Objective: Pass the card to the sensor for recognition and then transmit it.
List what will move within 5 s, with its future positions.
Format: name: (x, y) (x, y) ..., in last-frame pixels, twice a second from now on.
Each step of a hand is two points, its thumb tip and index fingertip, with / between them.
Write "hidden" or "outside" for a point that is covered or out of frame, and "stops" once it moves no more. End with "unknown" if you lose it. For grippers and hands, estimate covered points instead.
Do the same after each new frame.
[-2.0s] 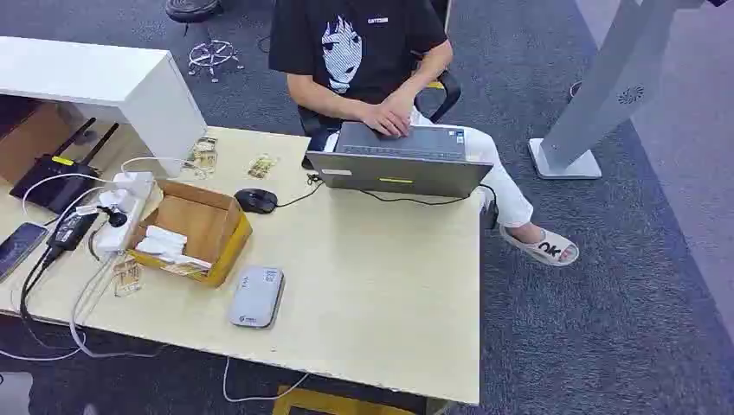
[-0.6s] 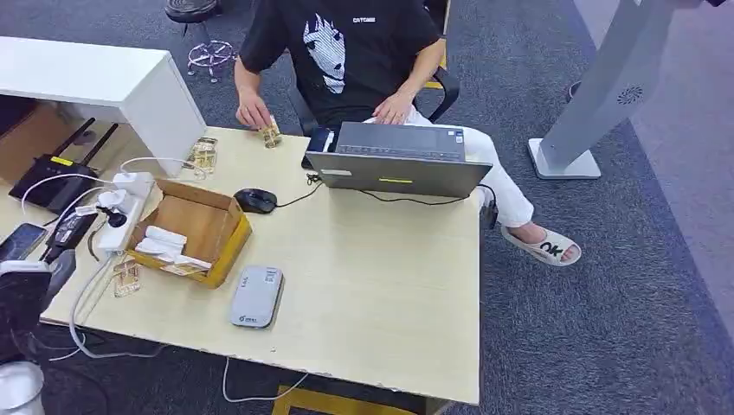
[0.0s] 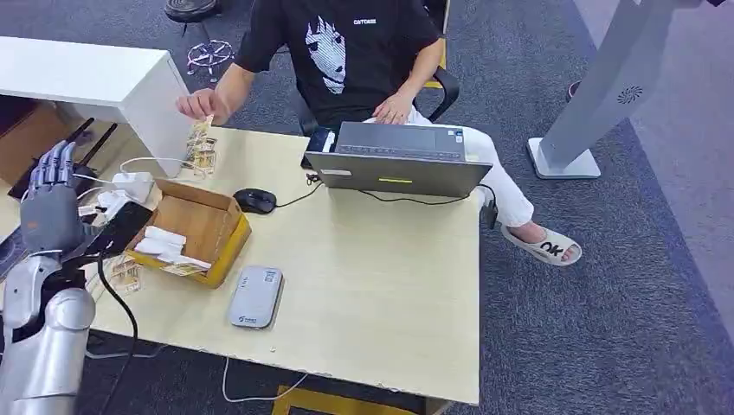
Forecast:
small yellow printed card: (200, 130) (181, 151) (187, 170) (209, 197) (243, 230) (277, 262) (269, 248) (249, 226) (255, 244) (252, 257) (244, 266)
five-fingered robot hand: (87, 197)/(72, 143) (170, 172)/(157, 118) (181, 180)/(178, 149) (205, 202)/(207, 181) (237, 233)/(240, 212) (269, 264)/(273, 244) (263, 251)/(267, 231) (242, 229)/(247, 209) (249, 247)/(252, 227) (247, 260)/(251, 240) (239, 269)/(245, 248)
human hand on the left: (211, 118)/(200, 117) (193, 134)/(178, 131) (215, 152)/(201, 149) (228, 156)/(216, 155) (236, 151)/(225, 152) (243, 146)/(235, 150) (247, 144)/(239, 149) (242, 136)/(232, 134) (207, 146)/(196, 167) (195, 148)/(186, 170) (198, 143)/(195, 154)
human hand on the right: (374, 114)/(377, 124) (374, 114)/(377, 124) (375, 114)/(379, 124) (377, 115)/(382, 124) (381, 116)/(387, 125) (384, 118)/(392, 126) (385, 118)/(393, 126) (385, 118)/(393, 126) (394, 117)/(407, 126) (399, 117)/(415, 126) (401, 116)/(419, 125)

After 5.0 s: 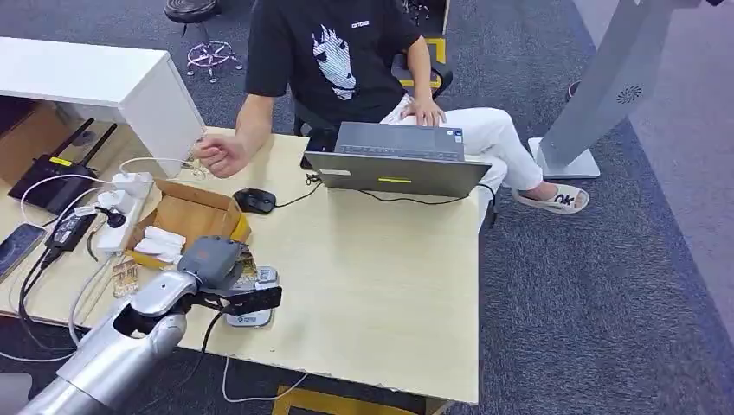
small yellow printed card: (244, 266) (231, 227) (215, 195) (197, 174) (179, 152) (238, 148) hidden hidden hidden hidden hidden
five-fingered robot hand: (239, 269)/(245, 248) (225, 229)/(229, 208) (210, 196)/(212, 174) (193, 174)/(195, 151) (175, 152)/(178, 128) (184, 161)/(173, 93) (178, 219)/(167, 149) (169, 266)/(156, 193) (161, 307)/(146, 227) (147, 308)/(135, 230) (139, 306)/(130, 232)
human hand on the left: (198, 143)/(195, 154) (198, 144)/(189, 165) (193, 144)/(182, 169) (181, 141)/(171, 163) (170, 139)/(161, 157) (228, 150)/(220, 159) (269, 138)/(262, 145) outside outside outside (288, 133)/(278, 140)
human hand on the right: (401, 116)/(419, 125) (396, 114)/(412, 124) (392, 113)/(406, 124) (387, 114)/(402, 124) (383, 116)/(397, 125) (383, 119)/(394, 127) (356, 113)/(357, 122) (346, 116)/(345, 125) (342, 123)/(343, 131) (350, 108)/(349, 116) (368, 94)/(366, 103)

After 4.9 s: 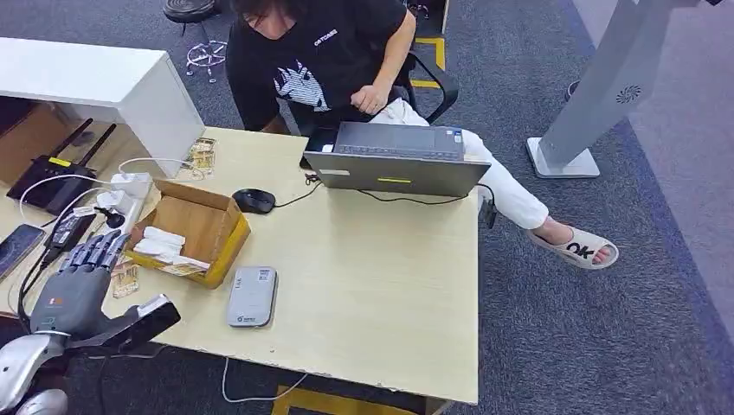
five-fingered robot hand: (135, 308)/(127, 233) (154, 296)/(142, 227) (175, 286)/(160, 225) (180, 279)/(172, 238) (174, 275)/(178, 258) (175, 275)/(179, 258) (178, 264)/(182, 249) (178, 235)/(186, 222) (178, 233)/(186, 220) (167, 208)/(173, 195) (157, 183)/(161, 170)
human hand on the left: (284, 138)/(275, 144) (303, 117)/(290, 124) (314, 102)/(300, 112) (305, 98)/(295, 108) (289, 100)/(282, 105) outside outside (284, 128)/(278, 136) (206, 143)/(195, 146) (186, 143)/(178, 152) (165, 143)/(161, 158)
human hand on the right: (357, 96)/(353, 104) (413, 87)/(419, 97) (430, 66)/(437, 77) (421, 53)/(430, 63) (414, 49)/(428, 60) (417, 49)/(422, 57) (417, 50)/(422, 60) (442, 76)/(456, 80) stops

